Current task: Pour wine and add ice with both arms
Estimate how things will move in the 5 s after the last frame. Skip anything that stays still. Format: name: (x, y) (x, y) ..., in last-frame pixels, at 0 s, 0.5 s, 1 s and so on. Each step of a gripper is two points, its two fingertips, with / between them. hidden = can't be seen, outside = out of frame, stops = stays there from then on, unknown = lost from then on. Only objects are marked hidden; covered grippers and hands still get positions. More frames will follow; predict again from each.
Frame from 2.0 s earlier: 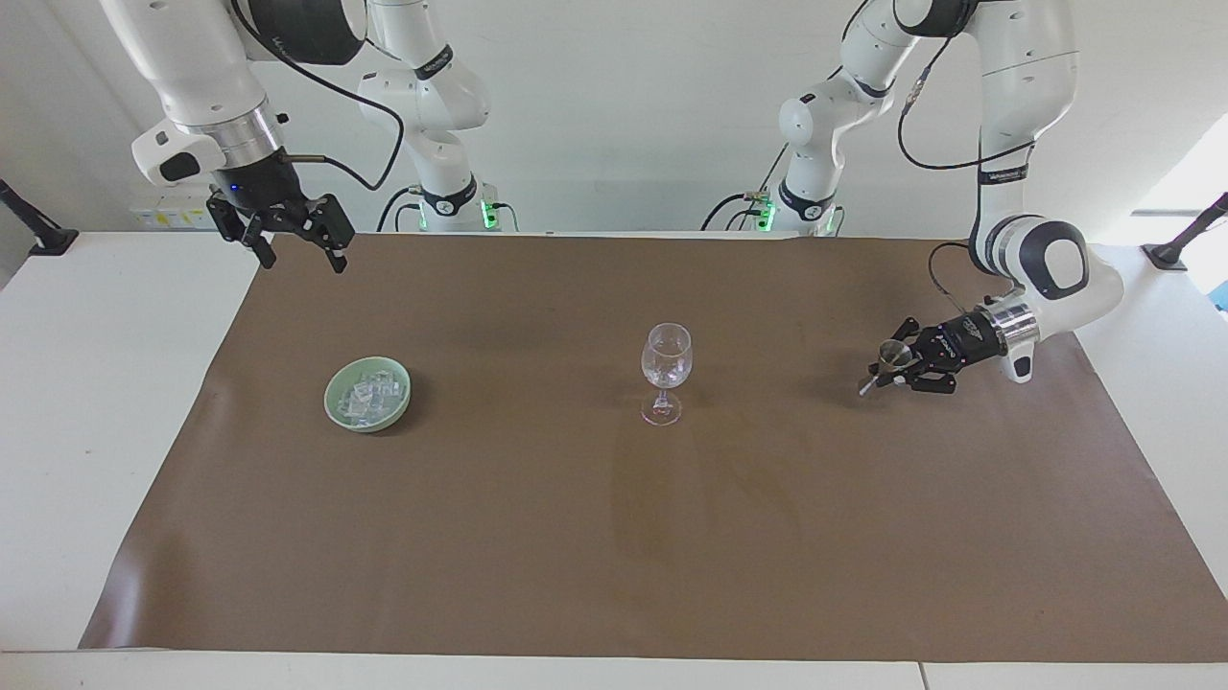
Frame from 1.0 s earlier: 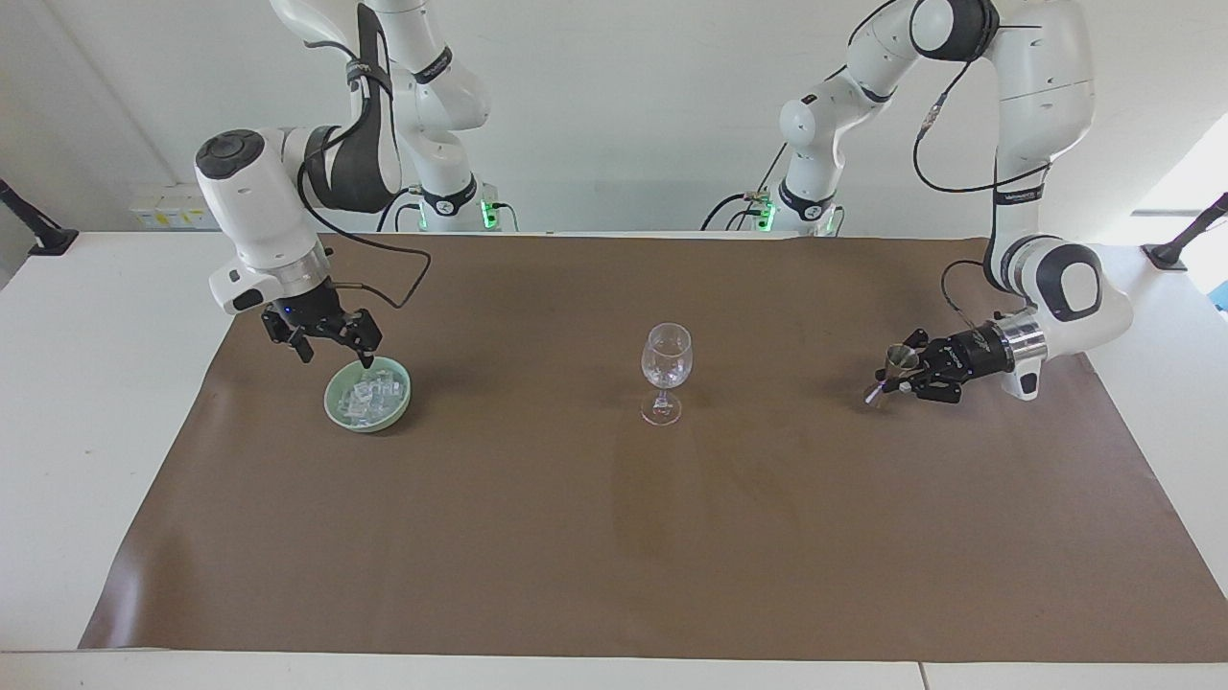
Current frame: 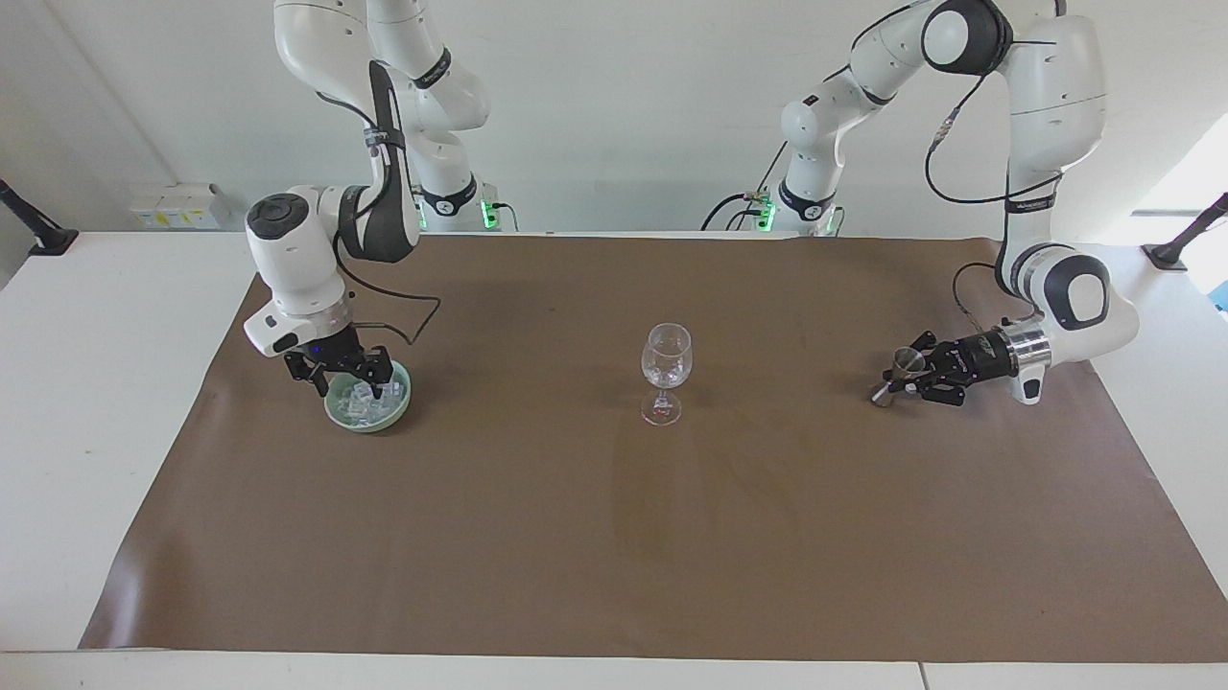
clear ice cube: (361, 391) (361, 391) (361, 391) (361, 391) (361, 391) (361, 389) (353, 371) (353, 353) (384, 323) (495, 326) (597, 341)
robot's left gripper: (891, 390)/(886, 379) (889, 390)/(885, 380) (895, 397)/(884, 372) (910, 406)/(889, 362) (934, 405)/(911, 360) (968, 404)/(941, 357) (978, 395)/(950, 348) (1016, 349)/(983, 307) (1016, 337)/(991, 299) (983, 321)/(978, 286) (965, 303)/(991, 280)
robot's right gripper: (325, 393)/(375, 395) (334, 396)/(370, 397) (347, 394)/(382, 394) (340, 388)/(372, 386) (344, 389)/(375, 387) (356, 390)/(369, 389) (345, 370)/(359, 369) (366, 331)/(381, 331) (426, 320)/(440, 320) (533, 335)/(543, 337) (613, 350)/(622, 352)

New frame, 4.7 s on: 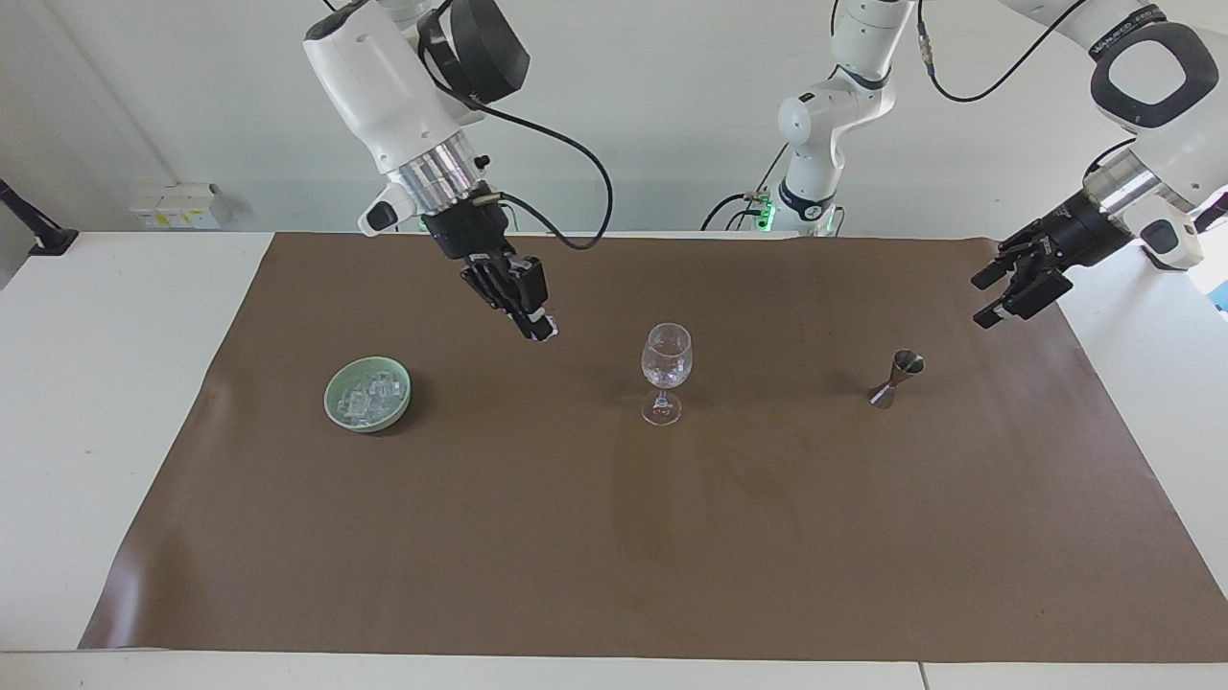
clear ice cube: (543, 332) (633, 347) (660, 345) (670, 341) (668, 337) (666, 340) (667, 354) (666, 368) stops
robot's left gripper: (973, 317)/(980, 285) (961, 289)/(998, 275) (927, 271)/(987, 267) (915, 264)/(979, 264) (913, 260)/(979, 265) (918, 258)/(982, 260) (914, 256)/(977, 258) (922, 255)/(984, 256) (928, 255)/(990, 256) (912, 254)/(975, 257) (914, 263)/(976, 265)
robot's right gripper: (571, 340)/(580, 343) (632, 352)/(642, 354) (659, 347)/(669, 350) (666, 340)/(676, 342) (660, 336)/(671, 338) (664, 331)/(674, 333) (649, 324)/(685, 332) (638, 320)/(682, 329) (541, 288)/(591, 299) (439, 262)/(497, 271) (363, 228)/(424, 234)

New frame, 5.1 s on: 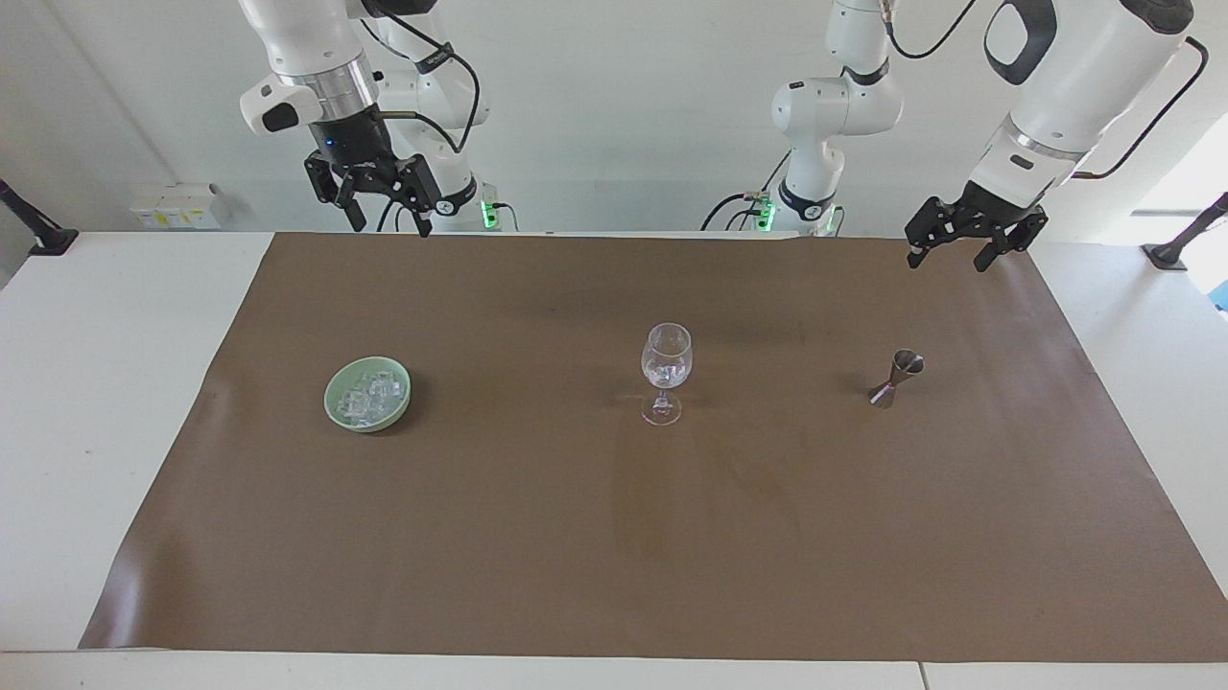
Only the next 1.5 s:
robot's right gripper: (357, 224)/(418, 229) (299, 197)/(364, 203) (283, 210)/(352, 219) (292, 214)/(360, 223)

